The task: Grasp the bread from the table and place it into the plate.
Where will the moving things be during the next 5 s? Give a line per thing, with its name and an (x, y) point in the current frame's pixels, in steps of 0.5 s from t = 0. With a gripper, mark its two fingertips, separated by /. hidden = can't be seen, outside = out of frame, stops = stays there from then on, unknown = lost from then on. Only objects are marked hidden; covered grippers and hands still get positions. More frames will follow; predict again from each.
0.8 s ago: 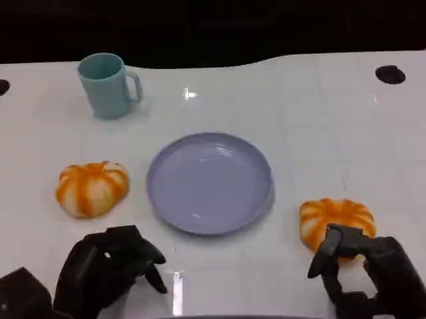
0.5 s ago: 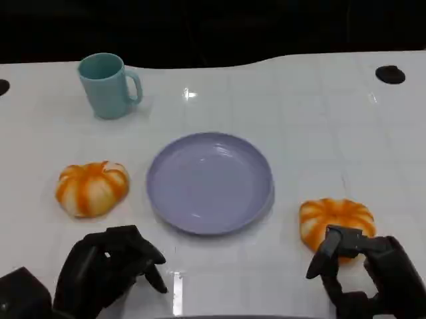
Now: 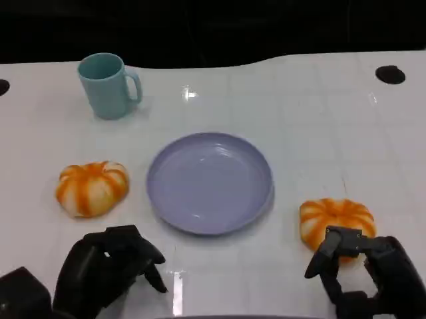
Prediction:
orange striped bread bun: (337, 229) (337, 229) (337, 229) (337, 229) (337, 229) (337, 229) (336, 228) (333, 219) (337, 209) (331, 193) (283, 170)
right gripper: (321, 269)/(307, 276) (309, 257)/(294, 243) (312, 260)/(300, 198) (320, 264)/(302, 172) (335, 267)/(300, 180) (343, 269)/(301, 195) (344, 267)/(304, 201) (337, 251)/(306, 200) (337, 235)/(315, 198) (331, 221)/(311, 186) (285, 198)/(265, 160)

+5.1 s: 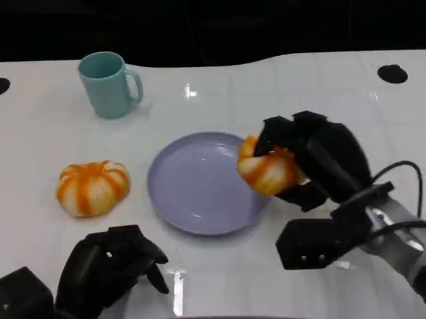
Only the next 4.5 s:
orange striped bread bun: (272, 165) (237, 164) (224, 177) (216, 185) stops
right gripper: (274, 193)/(254, 155) (240, 193)/(217, 156) (233, 200)/(202, 164) (226, 204)/(192, 147) (229, 205)/(197, 145) (253, 225)/(227, 188) (283, 250)/(263, 240) (305, 272)/(294, 279) (310, 284)/(298, 287) (314, 284)/(303, 285)

